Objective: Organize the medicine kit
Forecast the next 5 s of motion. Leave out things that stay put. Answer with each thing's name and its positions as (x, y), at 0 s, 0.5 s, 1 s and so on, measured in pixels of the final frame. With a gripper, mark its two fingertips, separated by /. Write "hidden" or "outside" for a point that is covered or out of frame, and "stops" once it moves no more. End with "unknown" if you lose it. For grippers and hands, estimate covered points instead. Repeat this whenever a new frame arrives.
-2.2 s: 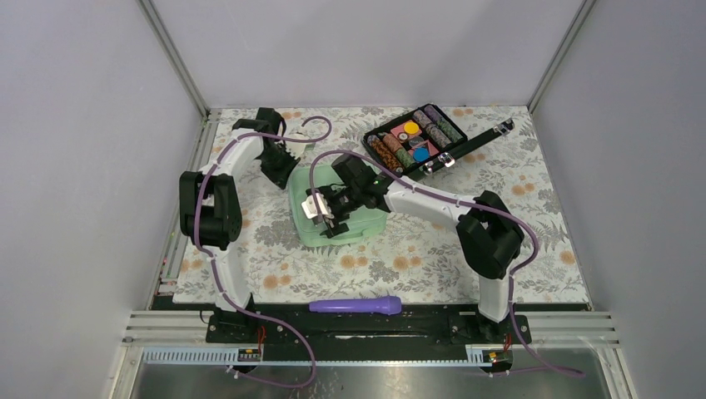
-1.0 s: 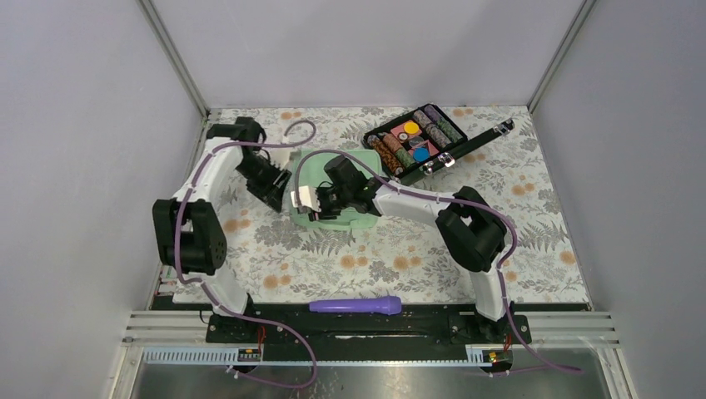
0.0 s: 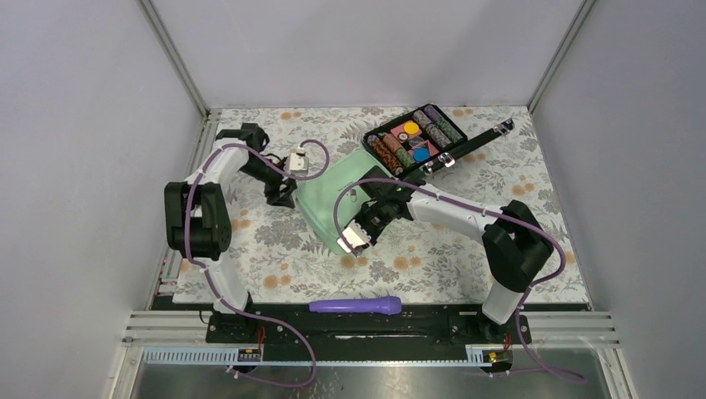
robot's left gripper: (296, 189)/(295, 206) (297, 191)/(302, 207) (298, 203)/(298, 203) (290, 194)/(297, 203) (289, 189)/(299, 200) (297, 187)/(303, 196) (300, 196)/(301, 196) (292, 199)/(292, 200) (295, 199)/(295, 200) (302, 189)/(306, 198) (307, 193)/(308, 194)
robot's right gripper: (358, 236)/(352, 230) (356, 236)/(351, 229) (352, 235)/(348, 228) (342, 231)/(339, 224) (351, 237)/(348, 230) stops

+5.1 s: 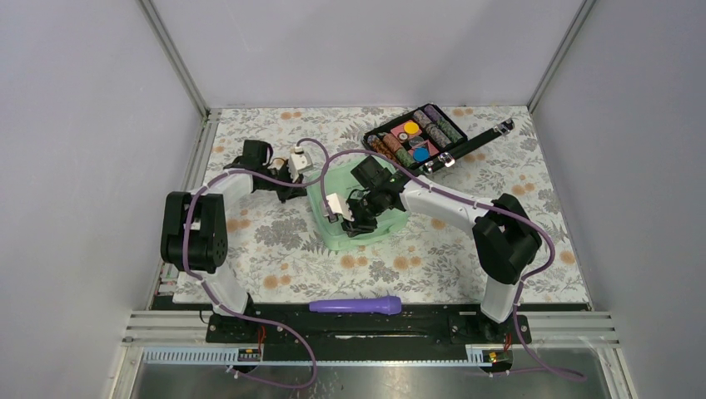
mint green medicine kit case: (356, 203) (356, 202) (356, 202) (356, 202) (356, 202) (356, 202) (349, 201) (341, 201) (339, 199) (334, 192) (328, 188)
robot's left gripper: (308, 192)/(308, 193) (298, 190)/(298, 191) (299, 190)/(299, 190) (302, 192)/(303, 193) (307, 190)/(307, 190) (308, 189)/(309, 190) (298, 194)/(299, 194) (284, 204)/(285, 205) (285, 205)/(286, 206) (289, 226)/(289, 226) (295, 228)/(295, 228)
robot's right gripper: (350, 236)/(348, 229) (349, 235)/(347, 229) (347, 235)/(345, 229) (346, 235)/(345, 228) (347, 237)/(345, 227) (347, 237)/(345, 227) (345, 236)/(344, 228) (339, 240)/(336, 221) (330, 236)/(324, 222) (314, 225)/(313, 214) (324, 229)/(322, 206)

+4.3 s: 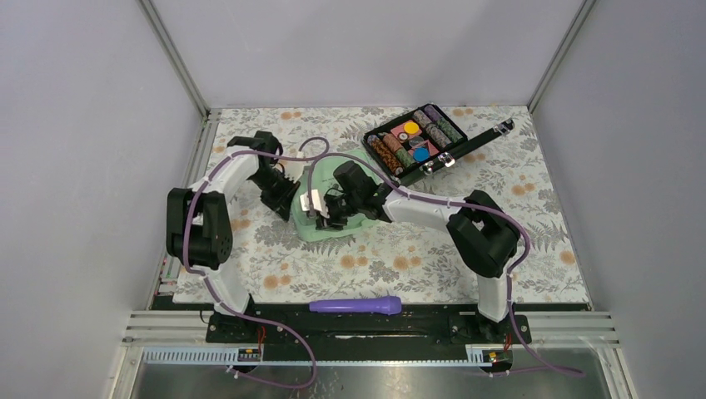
mint green medicine kit case: (336, 194) (330, 189) (325, 183) (324, 174) (326, 173) (328, 174) (324, 170) (320, 166) (317, 161) (321, 160) (323, 161)
robot's left gripper: (288, 220)/(288, 221) (296, 231)/(296, 231) (276, 201)/(276, 202) (270, 184)/(270, 184) (276, 187)/(276, 188) (278, 190)/(278, 190) (286, 202)/(287, 203) (287, 202)/(288, 203) (269, 180)/(269, 180) (274, 181)/(275, 182) (275, 181)/(275, 181)
robot's right gripper: (317, 228)/(315, 216) (313, 226)/(312, 207) (373, 222)/(366, 199) (352, 206)/(344, 181) (313, 209)/(311, 195) (305, 193)/(305, 188) (300, 187)/(300, 187) (345, 188)/(342, 166) (350, 188)/(340, 169) (333, 228)/(325, 213) (340, 160)/(343, 136)

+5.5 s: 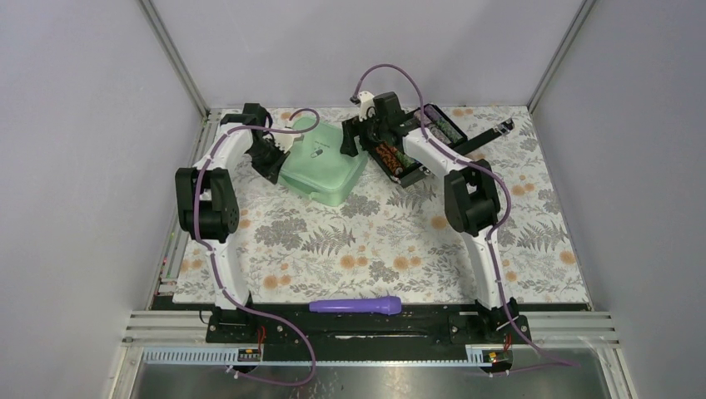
mint green medicine kit case: (323, 161) (325, 159) (328, 158) (330, 161) (331, 164) (333, 178) (336, 180) (339, 176) (332, 175) (328, 174) (319, 165)
robot's left gripper: (276, 182)/(277, 182) (276, 181)/(276, 181) (280, 167)/(280, 168) (280, 173)/(280, 174) (281, 176)/(282, 177) (290, 205)/(291, 205) (293, 204)/(294, 205) (296, 190)/(297, 191) (304, 213)/(304, 214) (308, 219)/(309, 219) (283, 206)/(283, 207)
robot's right gripper: (341, 152)/(358, 143) (335, 172)/(350, 165) (324, 173)/(340, 163) (354, 150)/(374, 143) (353, 153)/(372, 147) (354, 173)/(372, 166) (354, 202)/(358, 179) (333, 213)/(328, 189) (325, 211)/(323, 191) (343, 213)/(340, 188) (349, 176)/(360, 155)

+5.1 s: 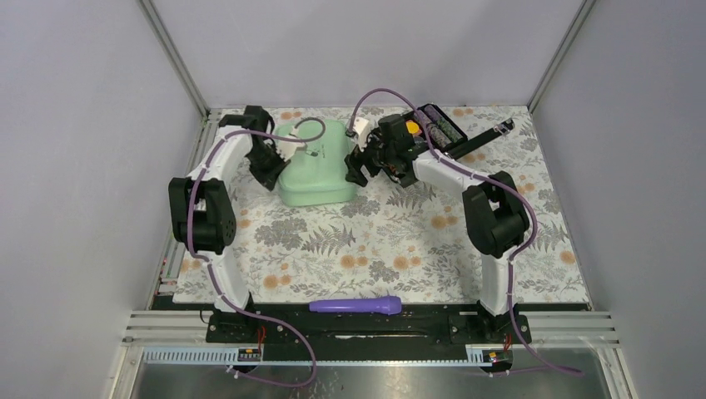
robot's left gripper: (272, 189)/(273, 190) (279, 199)/(280, 199) (282, 202)/(283, 202) (287, 206)/(288, 207) (301, 208)/(301, 208) (275, 203)/(275, 204) (255, 171)/(255, 172) (265, 164)/(265, 165) (267, 167)/(268, 167) (269, 170)/(270, 170) (299, 191)/(299, 191)
robot's right gripper: (346, 179)/(358, 160) (318, 204)/(317, 177) (303, 200)/(301, 181) (300, 198)/(299, 185) (307, 203)/(305, 181) (342, 148)/(355, 130) (317, 179)/(331, 172) (316, 189)/(318, 168) (327, 185)/(317, 165) (328, 188)/(321, 176) (322, 185)/(318, 174)

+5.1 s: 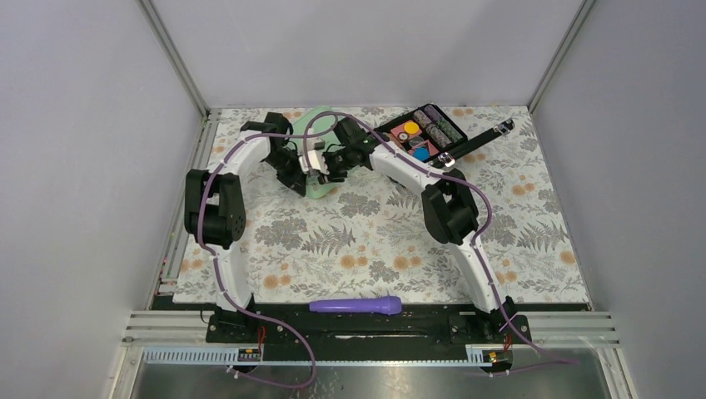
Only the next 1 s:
robot's left gripper: (306, 195)/(306, 195) (314, 198)/(319, 199) (277, 152)/(300, 160)
robot's right gripper: (320, 184)/(316, 173) (318, 183)/(316, 172) (344, 178)/(356, 149)

